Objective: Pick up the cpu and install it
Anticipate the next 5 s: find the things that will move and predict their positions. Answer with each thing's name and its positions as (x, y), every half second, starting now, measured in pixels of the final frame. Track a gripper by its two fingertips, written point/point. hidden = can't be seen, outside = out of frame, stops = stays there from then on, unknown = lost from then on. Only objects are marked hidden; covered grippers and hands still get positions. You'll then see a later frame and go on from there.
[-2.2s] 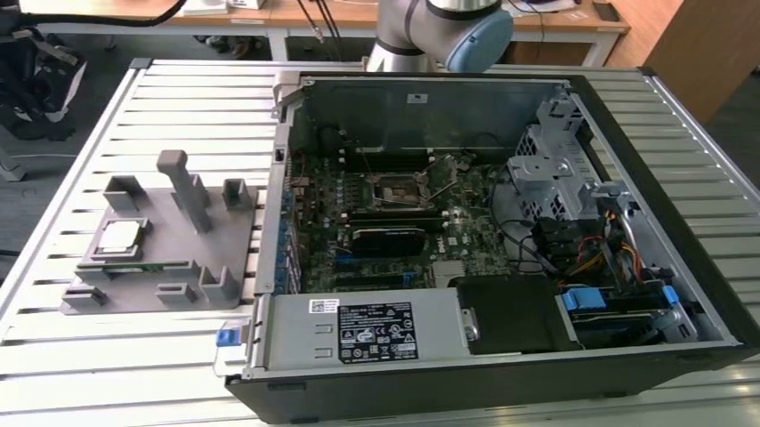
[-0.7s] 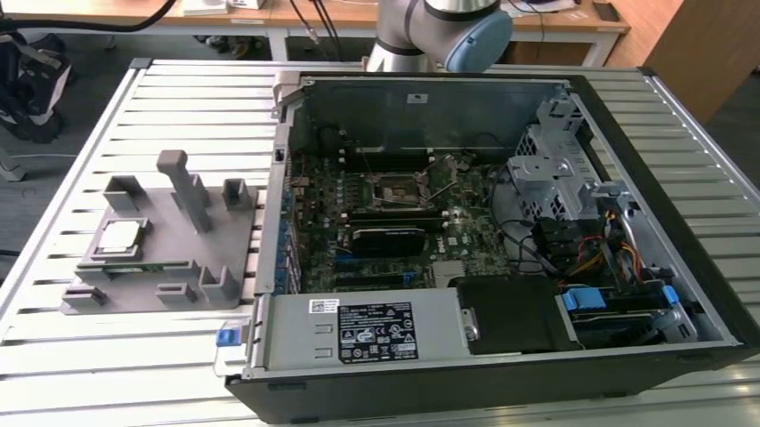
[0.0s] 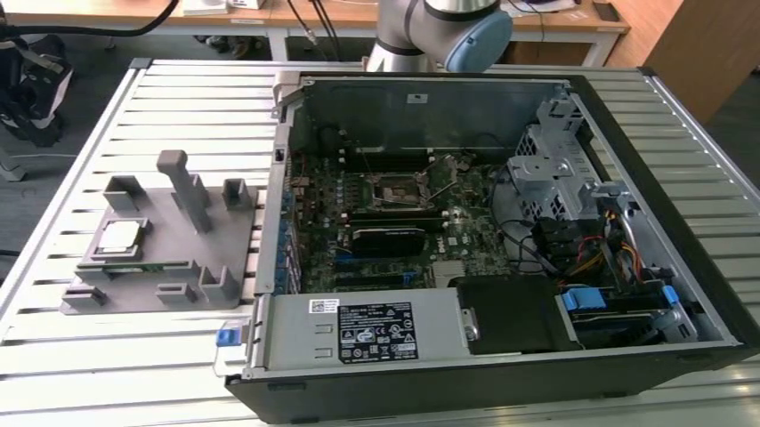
gripper: (57, 147)/(56, 147) (61, 154)/(60, 154) (65, 160)/(64, 160) (72, 166)/(67, 165) (87, 172)/(60, 171) (98, 176)/(55, 175) (108, 180)/(50, 178) (111, 183)/(52, 183) (115, 187)/(55, 188) (118, 192)/(60, 193) (121, 197)/(63, 198)

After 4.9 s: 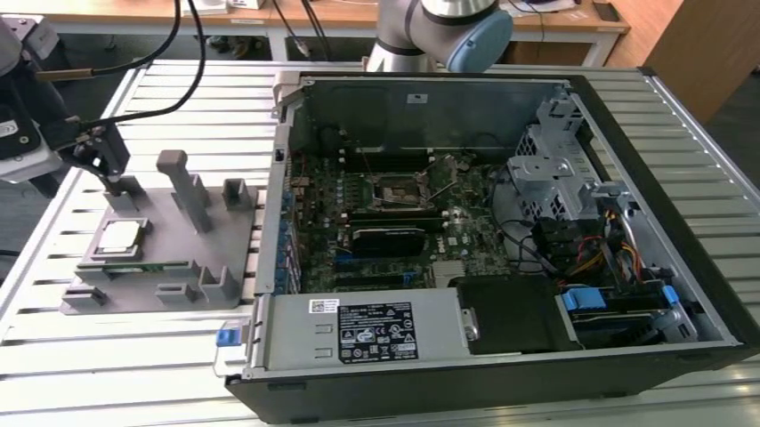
gripper: (120, 196)/(62, 197) (123, 201)/(65, 202) (126, 205)/(70, 207) (129, 210)/(73, 211) (132, 214)/(77, 216) (134, 222)/(79, 223) (137, 226)/(83, 228) (140, 228)/(87, 229) (142, 232)/(91, 233) stops

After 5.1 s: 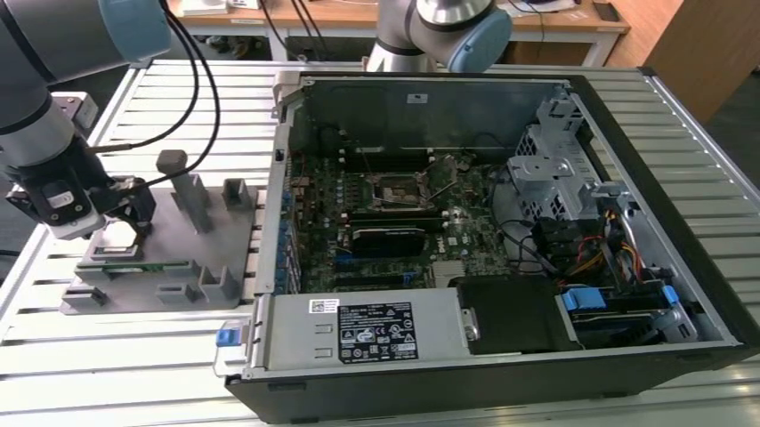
silver square CPU: (119, 235) (119, 235) (119, 235) (119, 235) (119, 235) (119, 235) (116, 232) (113, 229) (109, 224) (104, 218) (100, 213)
gripper: (145, 236)/(94, 238) (145, 238)/(96, 240) (143, 239)/(100, 241) (141, 240)/(103, 241) (139, 240)/(105, 241) (139, 240)/(106, 241) (137, 238)/(104, 239) (134, 234)/(100, 235) (130, 228)/(95, 229) (126, 223)/(90, 224) (122, 217)/(86, 218)

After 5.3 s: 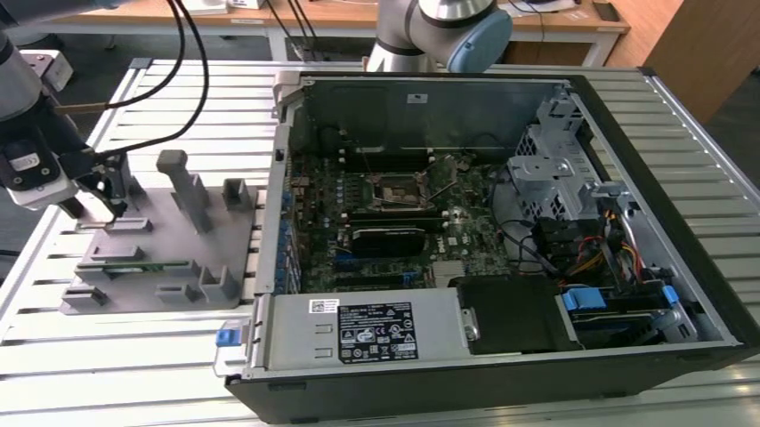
silver square CPU: (97, 210) (95, 208) (92, 204) (88, 199) (84, 194) (80, 189) (75, 183) (70, 179) (65, 174) (57, 165) (47, 153)
gripper: (121, 216)/(84, 217) (121, 215)/(84, 216) (117, 211)/(80, 212) (113, 205)/(75, 206) (108, 199)/(70, 199) (105, 194)/(66, 195) (102, 189)/(62, 190) (98, 185)/(58, 186) (95, 180)/(54, 181) (89, 172)/(47, 172) (81, 161)/(38, 161)

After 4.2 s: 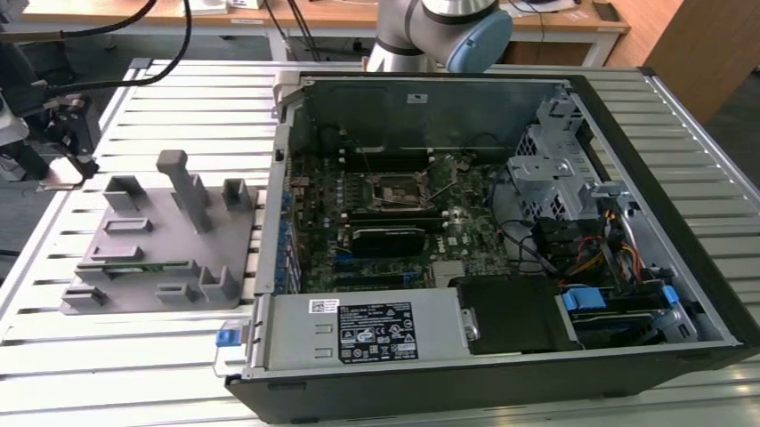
silver square CPU: (63, 172) (53, 160) (43, 149) (33, 137) (23, 126) (14, 116) (13, 111) (24, 111) (48, 111) (76, 111) (104, 111)
gripper: (93, 178)/(52, 178) (86, 167)/(43, 167) (78, 157)/(35, 157) (70, 146)/(25, 146) (61, 133)/(14, 134) (53, 122)/(5, 122) (50, 118)/(1, 118) (63, 118)/(14, 118) (87, 118)/(39, 118) (112, 118)/(64, 118) (135, 118)/(89, 118)

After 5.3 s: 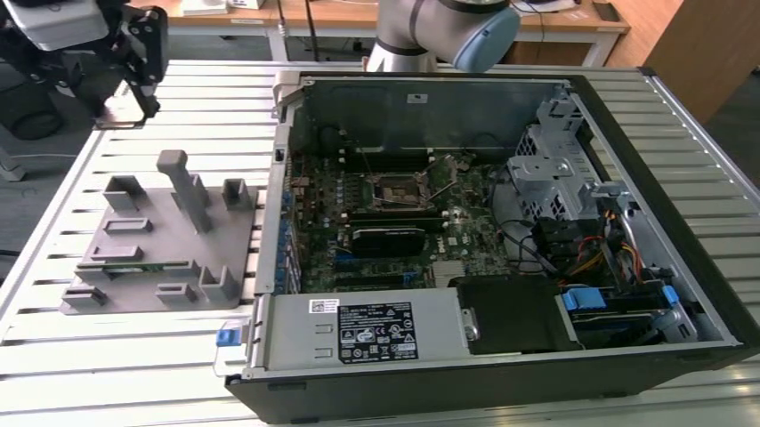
silver square CPU: (121, 111) (148, 111) (166, 111) (181, 111) (195, 111) (208, 111) (221, 111) (237, 111) (253, 111) (273, 110) (293, 108)
gripper: (155, 118)/(109, 118) (182, 118)/(137, 118) (198, 118)/(153, 118) (212, 118)/(168, 118) (224, 118)/(180, 118) (236, 118)/(192, 118) (249, 118)/(205, 118) (262, 118)/(219, 118) (279, 118)/(235, 118) (300, 118)/(258, 118) (318, 116)/(276, 116)

